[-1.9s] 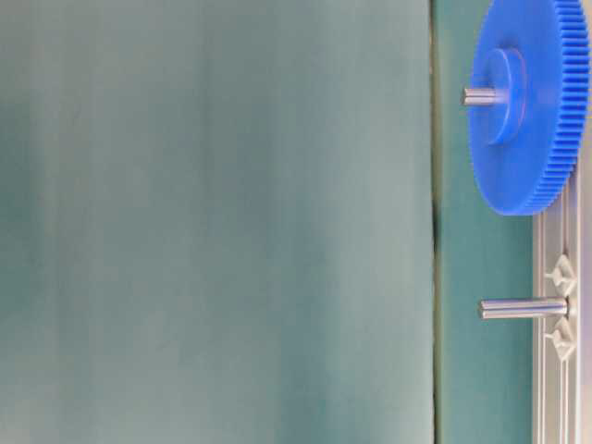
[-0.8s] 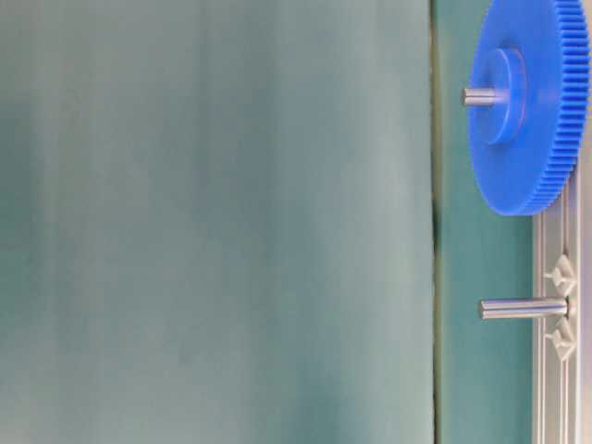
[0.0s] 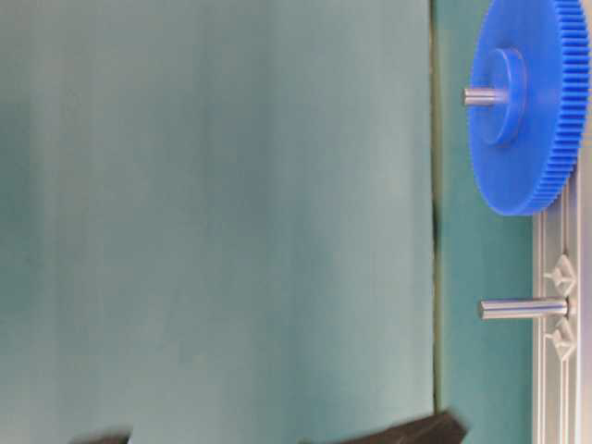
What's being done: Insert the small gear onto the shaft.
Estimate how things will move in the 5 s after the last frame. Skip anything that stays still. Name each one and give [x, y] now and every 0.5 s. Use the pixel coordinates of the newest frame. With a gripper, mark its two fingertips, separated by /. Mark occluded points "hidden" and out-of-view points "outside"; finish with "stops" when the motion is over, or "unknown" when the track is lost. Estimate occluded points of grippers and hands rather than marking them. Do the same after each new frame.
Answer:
black robot gripper: [463, 423]/[456, 418] [534, 357]/[527, 352] [582, 342]/[579, 339] [590, 343]/[590, 338] [590, 347]/[590, 340] [590, 351]/[590, 338] [590, 358]/[590, 330] [590, 363]/[590, 326] [590, 365]/[590, 326] [590, 361]/[590, 326] [590, 357]/[590, 324]

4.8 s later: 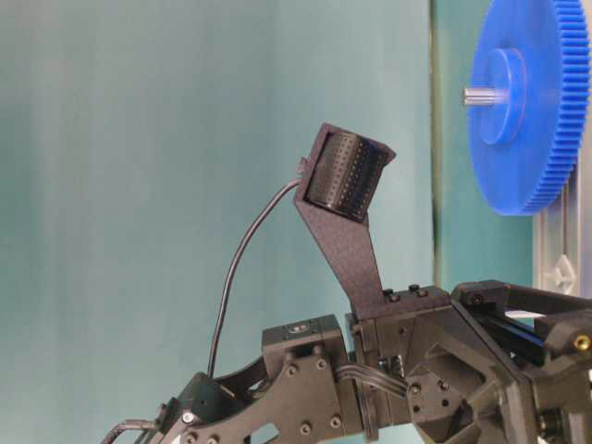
small blue gear: hidden hidden hidden hidden hidden hidden hidden hidden hidden [436, 328] [398, 330]
black robot gripper: [590, 356]/[590, 325] [590, 358]/[590, 323] [590, 360]/[590, 322] [590, 358]/[590, 325] [590, 356]/[590, 327] [590, 351]/[590, 324] [589, 344]/[589, 320] [534, 341]/[527, 317] [478, 337]/[465, 315] [423, 335]/[405, 313] [386, 335]/[372, 314]

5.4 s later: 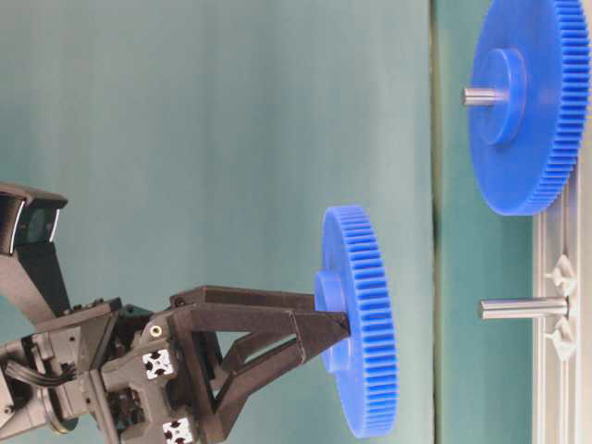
small blue gear: [359, 321] [360, 316] [418, 324] [478, 326] [487, 322] [479, 316] [480, 314] [482, 312] [487, 310] [519, 309] [546, 309]
black robot gripper: [349, 325]/[339, 307] [350, 320]/[339, 303] [409, 328]/[392, 310] [474, 330]/[448, 310] [486, 326]/[457, 307] [478, 320]/[451, 302] [478, 321]/[452, 303] [479, 317]/[452, 297] [479, 312]/[451, 294] [475, 303]/[442, 287] [470, 295]/[432, 281]

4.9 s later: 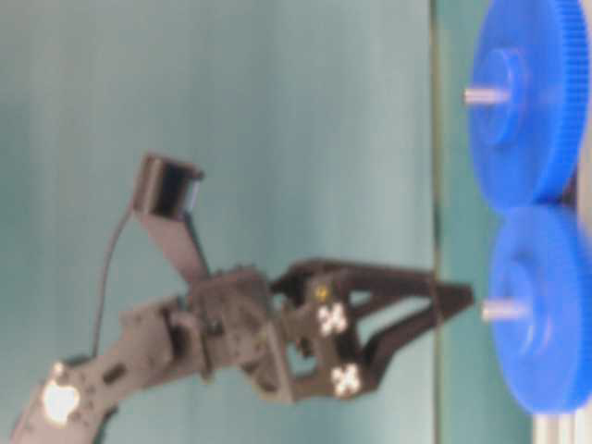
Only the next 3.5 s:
black robot gripper: [473, 295]/[435, 281] [453, 293]/[417, 280] [450, 294]/[413, 280] [432, 292]/[400, 280] [408, 301]/[380, 290] [395, 316]/[371, 303] [388, 318]/[365, 305] [388, 319]/[366, 308]

